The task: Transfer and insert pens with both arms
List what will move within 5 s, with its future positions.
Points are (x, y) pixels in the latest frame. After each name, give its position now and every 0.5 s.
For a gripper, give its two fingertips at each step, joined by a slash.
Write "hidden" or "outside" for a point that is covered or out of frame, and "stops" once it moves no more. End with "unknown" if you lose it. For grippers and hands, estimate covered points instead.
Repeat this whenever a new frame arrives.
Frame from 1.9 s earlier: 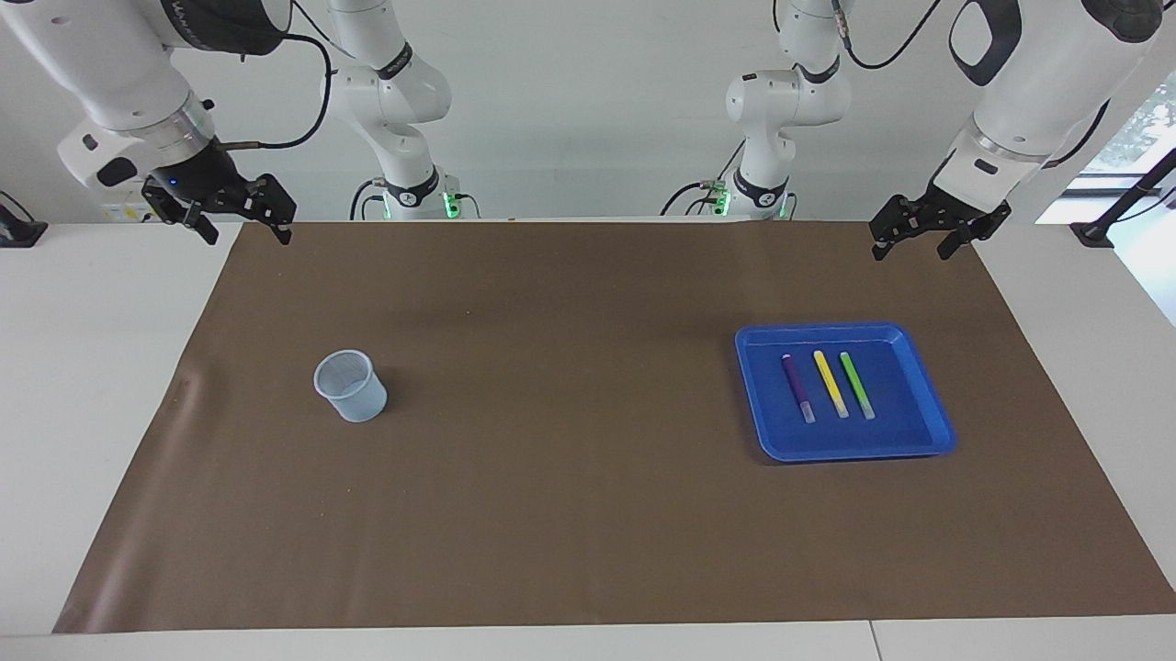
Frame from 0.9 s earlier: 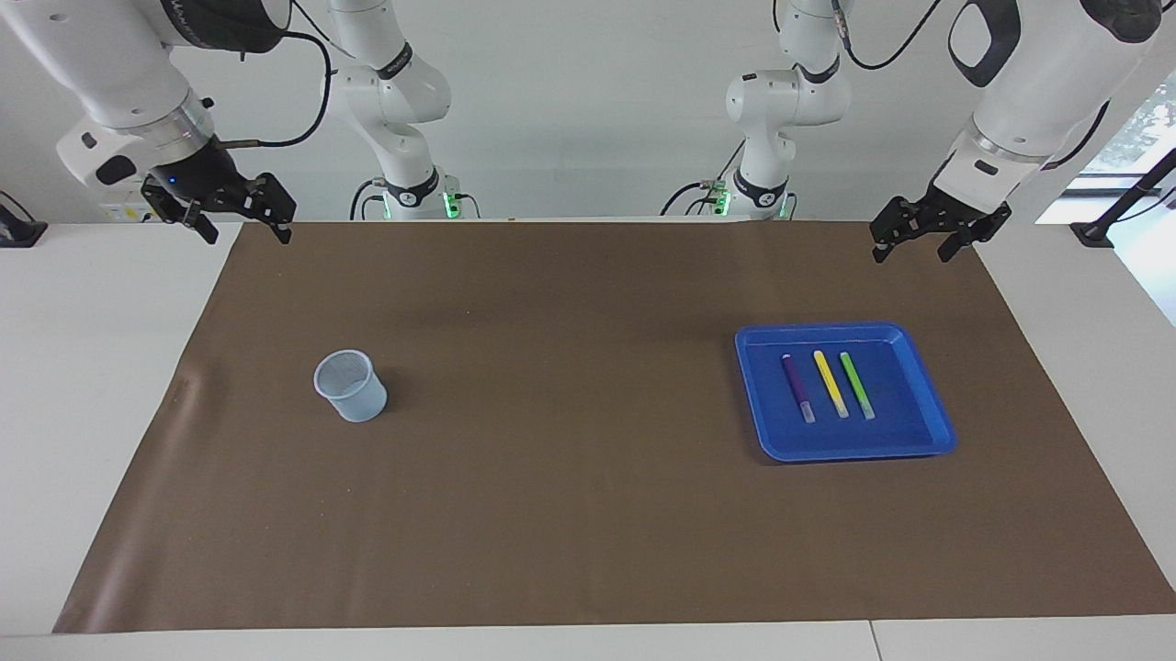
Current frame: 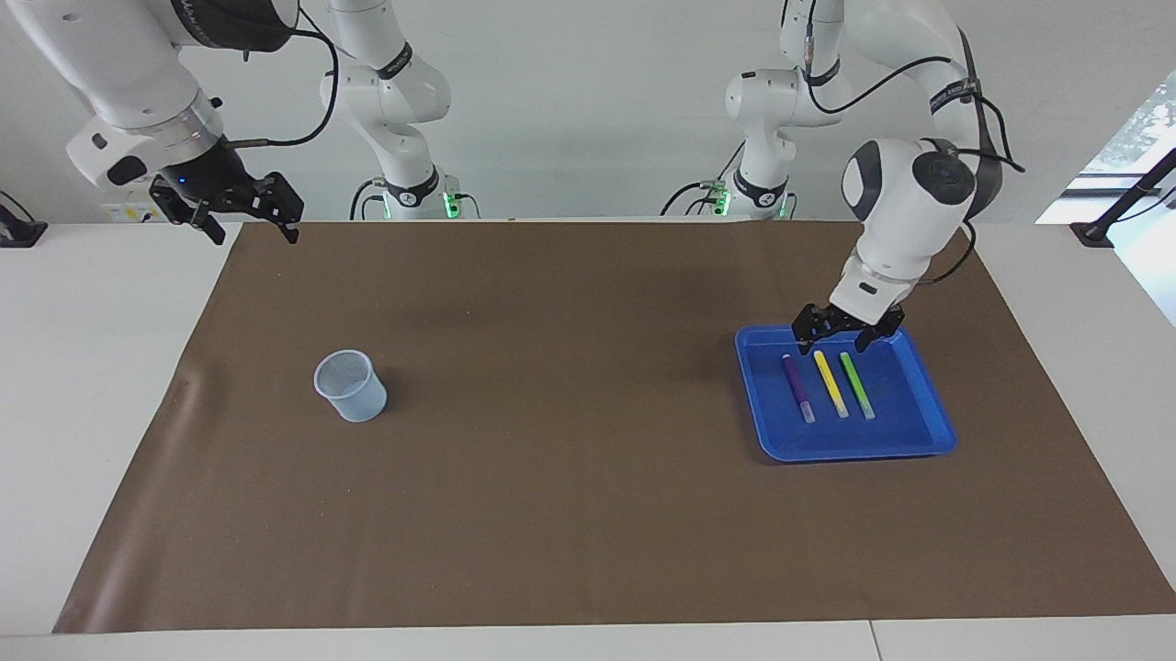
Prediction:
purple pen: (799, 387) (799, 387) (799, 387) (799, 387) (802, 389) (815, 373) (775, 344) (683, 328) (617, 315) (568, 299) (558, 306)
robot's left gripper: (802, 354)/(853, 351) (779, 377)/(825, 374) (778, 380)/(817, 378) (778, 386)/(810, 384) (790, 387)/(798, 387) (808, 368)/(817, 366) (768, 341)/(775, 338) (671, 330)/(674, 323) (610, 319)/(612, 312) (559, 304)/(561, 297) (549, 311)/(550, 305)
robot's right gripper: (223, 239)/(291, 237) (238, 240)/(305, 236) (242, 240)/(309, 236) (242, 240)/(309, 236) (241, 245)/(309, 241) (241, 245)/(309, 241) (271, 248)/(335, 239) (361, 258)/(402, 240) (435, 263)/(452, 251) (494, 284)/(510, 278) (506, 281)/(519, 275)

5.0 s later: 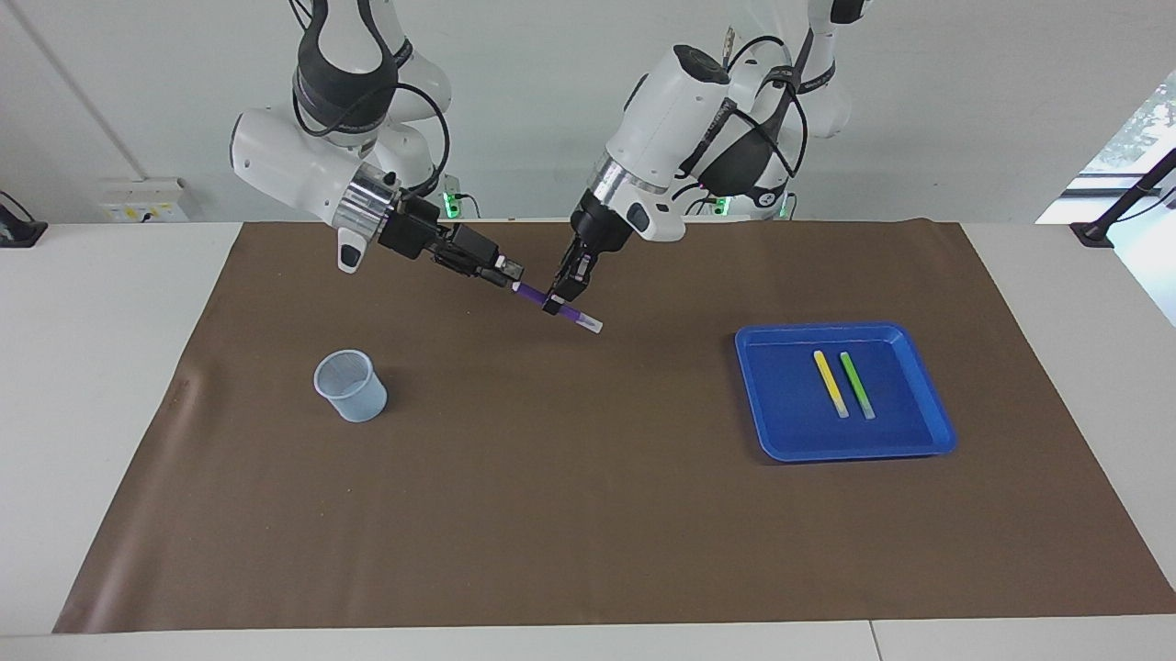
purple pen: (557, 307) (551, 305) (551, 305) (551, 305) (547, 304) (527, 301) (408, 303) (327, 320) (326, 340) (339, 358) (354, 381)
robot's left gripper: (549, 311)/(550, 305) (543, 308)/(544, 302) (542, 307)/(544, 301) (544, 308)/(545, 302) (543, 310)/(546, 299) (570, 317)/(598, 291) (655, 341)/(697, 326) (751, 361)/(800, 359) (801, 376)/(848, 376) (801, 382)/(843, 382) (812, 382)/(822, 382)
robot's right gripper: (507, 280)/(520, 275) (519, 281)/(528, 277) (521, 282)/(529, 279) (523, 282)/(527, 281) (523, 282)/(527, 280) (506, 281)/(512, 278) (388, 285)/(399, 281) (310, 305)/(323, 301) (314, 332)/(326, 328) (322, 344)/(335, 339) (291, 344)/(350, 323)

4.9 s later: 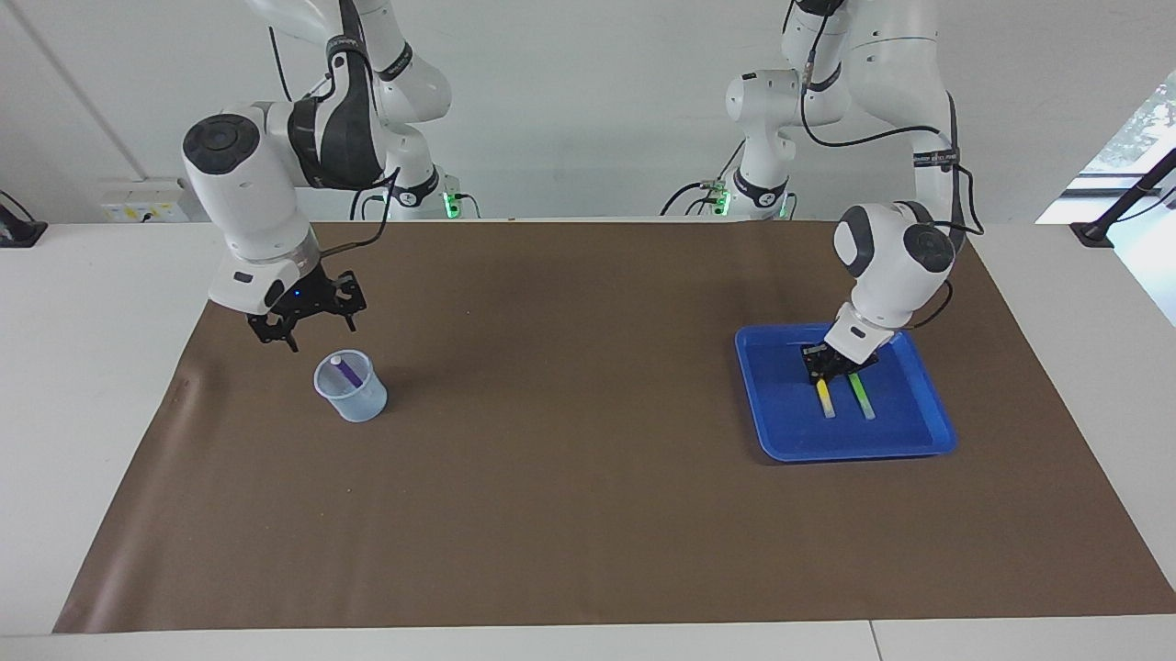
yellow pen: (821, 384) (831, 379) (798, 365) (707, 344) (633, 333) (606, 327) (579, 320) (572, 321) (571, 323) (571, 323) (531, 320)
robot's left gripper: (812, 382)/(823, 382) (820, 382)/(828, 382) (802, 359)/(810, 357) (685, 348)/(690, 342) (619, 331)/(622, 324) (585, 323)/(586, 316) (566, 321)/(567, 315) (566, 326)/(566, 319) (566, 327)/(566, 321) (566, 329)/(567, 320) (605, 347)/(622, 317)
robot's right gripper: (298, 346)/(348, 328) (341, 319)/(398, 290) (424, 289)/(471, 267) (473, 275)/(513, 260) (509, 289)/(540, 278) (518, 308)/(541, 299) (528, 307)/(545, 300) (537, 305)/(550, 300) (541, 305)/(548, 302) (543, 305)/(547, 303) (518, 303)/(524, 301)

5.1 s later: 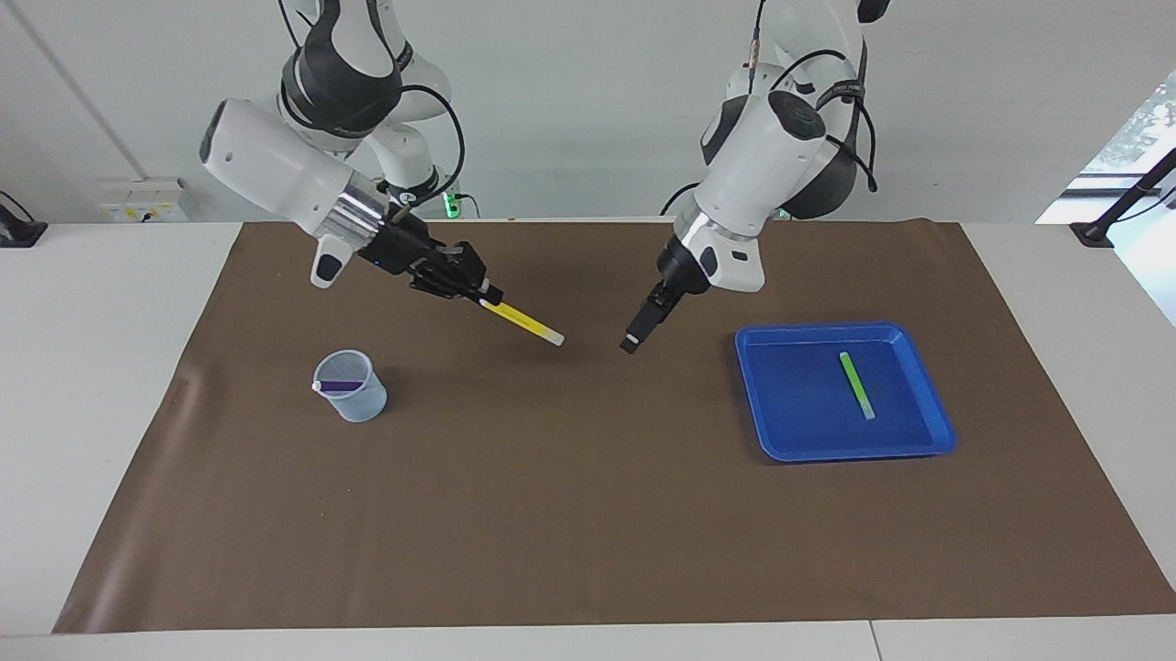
yellow pen: (520, 319) (369, 315) (322, 340) (331, 351) (347, 374) (338, 382) (338, 383) (348, 376) stops
green pen: (856, 386) (856, 386) (856, 386) (856, 386) (854, 385) (847, 378) (795, 355) (680, 347) (618, 336) (571, 325) (562, 318)
robot's left gripper: (626, 349)/(649, 320) (723, 363)/(762, 347) (796, 375)/(843, 372) (833, 388)/(882, 391) (840, 393)/(861, 395) (848, 388)/(856, 387) (798, 365)/(805, 362) (685, 356)/(689, 350) (602, 352)/(603, 345) (573, 336)/(574, 330) (569, 330)/(569, 323)
robot's right gripper: (493, 302)/(500, 299) (337, 302)/(348, 297) (306, 333)/(317, 328) (319, 343)/(330, 338) (291, 345)/(343, 324) (358, 319)/(410, 290) (477, 283)/(517, 267) (522, 289)/(548, 279) (526, 288)/(549, 279) (534, 293)/(556, 285) (532, 305)/(551, 298)

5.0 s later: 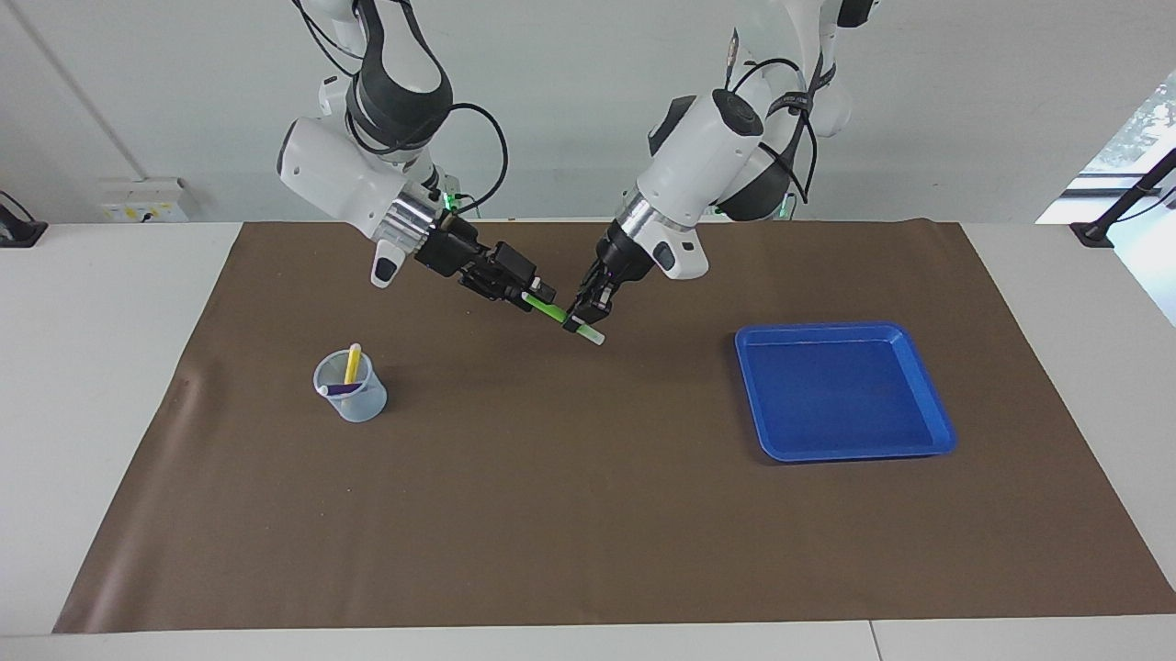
green pen: (562, 318) (564, 316) (564, 316) (523, 309) (412, 310) (334, 353) (338, 356) (355, 376) stops
robot's left gripper: (568, 329)/(569, 322) (570, 328)/(571, 321) (570, 328)/(571, 320) (583, 338)/(603, 311) (681, 356)/(720, 339) (785, 360)/(833, 353) (857, 322)/(908, 322) (885, 278)/(942, 279) (886, 255)/(943, 256) stops
robot's right gripper: (532, 305)/(551, 298) (541, 306)/(547, 304) (542, 306)/(548, 304) (520, 300)/(527, 297) (392, 306)/(404, 301) (319, 348)/(331, 341) (328, 352)/(339, 345) (327, 350)/(346, 340) (283, 331)/(343, 301) (258, 248)/(327, 231) (231, 246)/(301, 234)

